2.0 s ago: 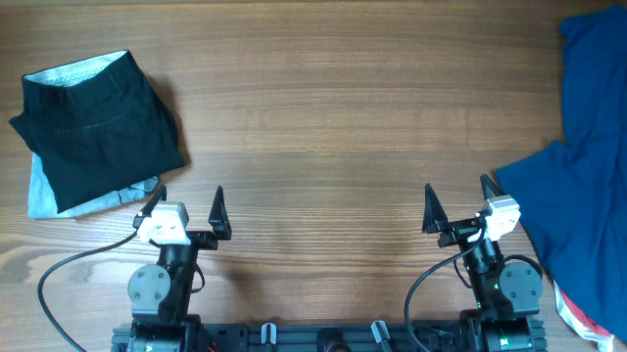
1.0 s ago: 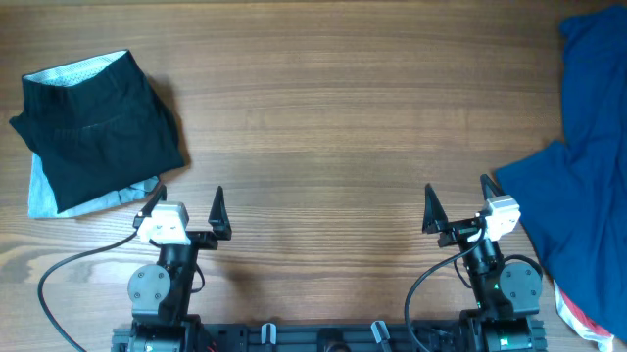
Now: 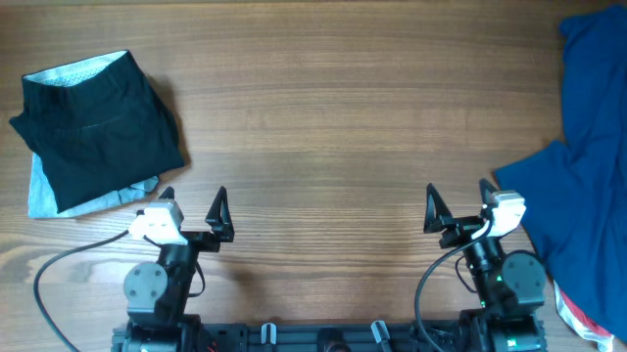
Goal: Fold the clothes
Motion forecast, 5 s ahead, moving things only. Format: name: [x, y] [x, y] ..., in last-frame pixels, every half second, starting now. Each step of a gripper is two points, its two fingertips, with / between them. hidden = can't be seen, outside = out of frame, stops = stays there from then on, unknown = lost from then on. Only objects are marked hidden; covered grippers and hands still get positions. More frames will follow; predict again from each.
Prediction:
blue polo shirt: [591, 181] [591, 181] [591, 181] [591, 181] [591, 181] [592, 180] [592, 177] [579, 158] [540, 151] [501, 144] [477, 140]
robot's left gripper: [168, 189]/[218, 188] [168, 183]/[219, 177] [173, 182]/[223, 172] [173, 182]/[223, 172] [173, 182]/[223, 172] [173, 182]/[223, 172] [173, 182]/[223, 172] [173, 182]/[223, 172] [173, 182]/[223, 172] [173, 182]/[223, 172] [189, 164]/[235, 154]
robot's right gripper: [432, 185]/[480, 180] [442, 165]/[494, 169] [477, 155]/[527, 173] [503, 183]/[546, 207] [513, 181]/[552, 208] [540, 202]/[551, 211] [541, 203]/[542, 203] [515, 124]/[515, 124] [374, 116]/[375, 116] [315, 109]/[343, 103] [449, 116]/[503, 130]

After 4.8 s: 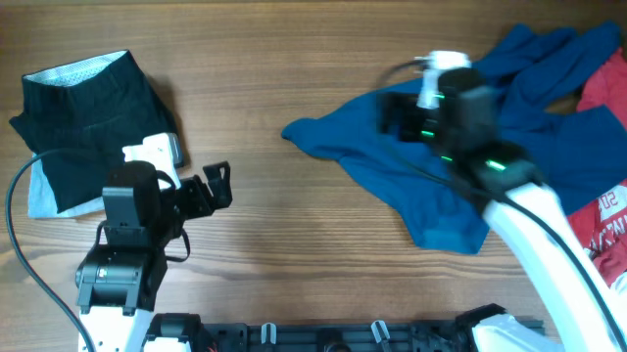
blue polo shirt: [477, 140] [477, 140] [473, 138] [462, 135] [451, 131] [442, 129] [434, 127] [432, 127] [408, 122] [351, 111] [291, 102]
robot's left gripper: [175, 172]/[224, 163] [241, 160]/[282, 151] [306, 158]/[340, 149] [317, 137]/[317, 137] [256, 101]/[256, 101] [158, 84]/[185, 52] [260, 166]/[295, 143] [280, 149]/[309, 129] [288, 134]/[288, 134] [149, 41]/[162, 27] [204, 145]/[243, 118]
robot's right gripper: [391, 98]/[442, 102] [474, 138]/[528, 157] [473, 143]/[527, 162] stops

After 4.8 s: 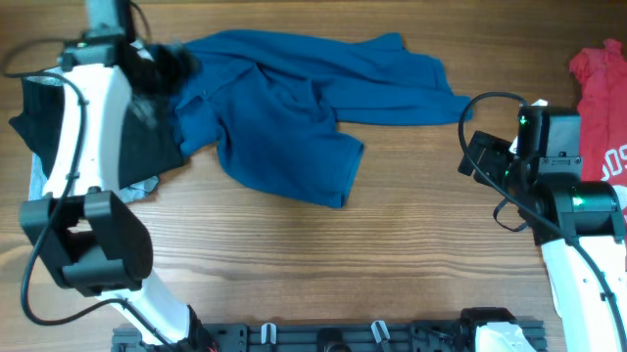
blue polo shirt: [292, 102] [290, 102] [290, 102] [290, 102] [289, 104] [287, 110] [288, 119] [290, 123] [291, 126] [291, 129] [292, 132]
robot's left gripper: [169, 113]/[202, 79] [231, 189]/[268, 166] [250, 180]/[282, 157] [254, 195]/[286, 167] [269, 174]/[275, 168] [249, 201]/[250, 201] [172, 194]/[172, 194] [158, 197]/[158, 197] stops
robot's right gripper: [472, 147]/[527, 166] [472, 149]/[526, 168] [470, 150]/[524, 169] [470, 150]/[524, 169] [470, 150]/[524, 169] [466, 151]/[519, 169] [443, 140]/[490, 155] [427, 161]/[470, 176] [422, 157]/[463, 166] [435, 178]/[444, 180] [431, 140]/[463, 147]

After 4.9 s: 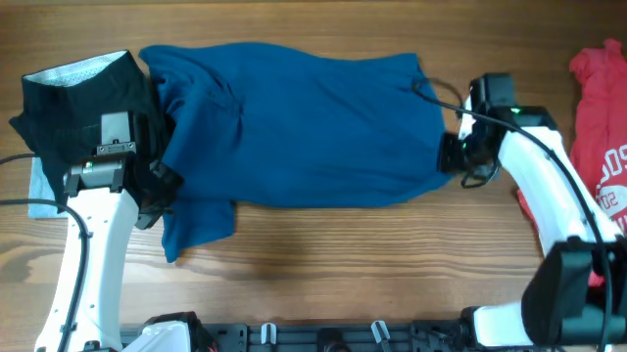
blue polo shirt: [292, 132] [292, 133] [292, 133] [292, 134] [292, 133] [294, 140] [298, 156] [326, 178] [329, 129] [351, 30] [342, 81]
robot's left gripper: [158, 197]/[158, 197] [158, 197]/[158, 197] [158, 197]/[158, 197] [158, 197]/[158, 196] [157, 197]/[158, 196] [159, 196]/[159, 196] [148, 172]/[148, 172] [109, 149]/[109, 149] [152, 1]/[152, 1] outside [214, 130]/[214, 130]
robot's right gripper: [438, 158]/[458, 163] [430, 187]/[463, 194] [433, 208]/[468, 215] [427, 197]/[459, 205] [436, 195]/[446, 197] [440, 213]/[441, 214] [487, 153]/[488, 153] [553, 129]/[554, 129] [499, 35]/[500, 35] outside [505, 130]/[506, 130]

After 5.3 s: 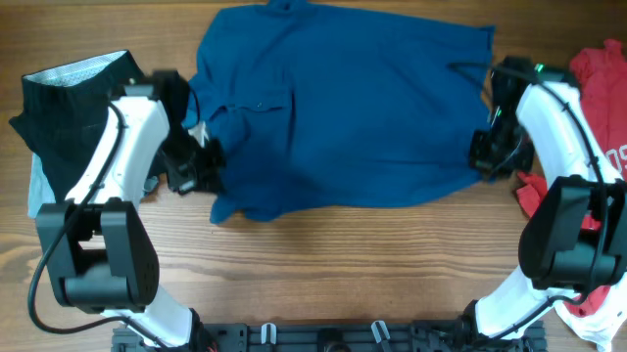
blue polo shirt: [337, 111] [337, 122] [335, 128] [332, 122] [332, 113] stops
robot's left gripper: [220, 190]/[220, 190] [202, 224]/[202, 224] [184, 227]/[184, 227] [177, 188]/[177, 188] [181, 153]/[182, 153] [188, 140]/[189, 139] [186, 131]/[188, 129] [189, 174]/[211, 154] [183, 193]/[206, 173] [194, 193]/[195, 192] [214, 159]/[214, 159]
robot's right gripper: [487, 181]/[488, 181] [502, 219]/[502, 220] [515, 220]/[516, 220] [505, 185]/[507, 186] [500, 163]/[503, 165] [487, 151]/[491, 153] [480, 142]/[495, 152] [470, 151]/[497, 169] stops

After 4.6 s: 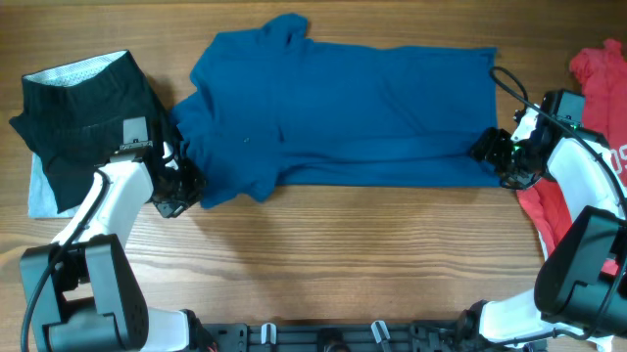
robot's left gripper: [196, 192]/[196, 192] [213, 132]/[213, 132] [207, 98]/[217, 91] [247, 147]/[261, 141] [265, 148]/[280, 142] [269, 137]/[280, 133] [279, 140]/[279, 140] [284, 108]/[284, 108] [279, 115]/[280, 114] stops
robot's right gripper: [469, 153]/[496, 171] [469, 152]/[497, 171] [469, 152]/[497, 170] [469, 152]/[497, 170] [469, 152]/[497, 170] [469, 152]/[497, 170] [469, 152]/[497, 171] [470, 152]/[497, 170] [471, 148]/[497, 165] [476, 138]/[501, 153] [478, 146]/[490, 154]

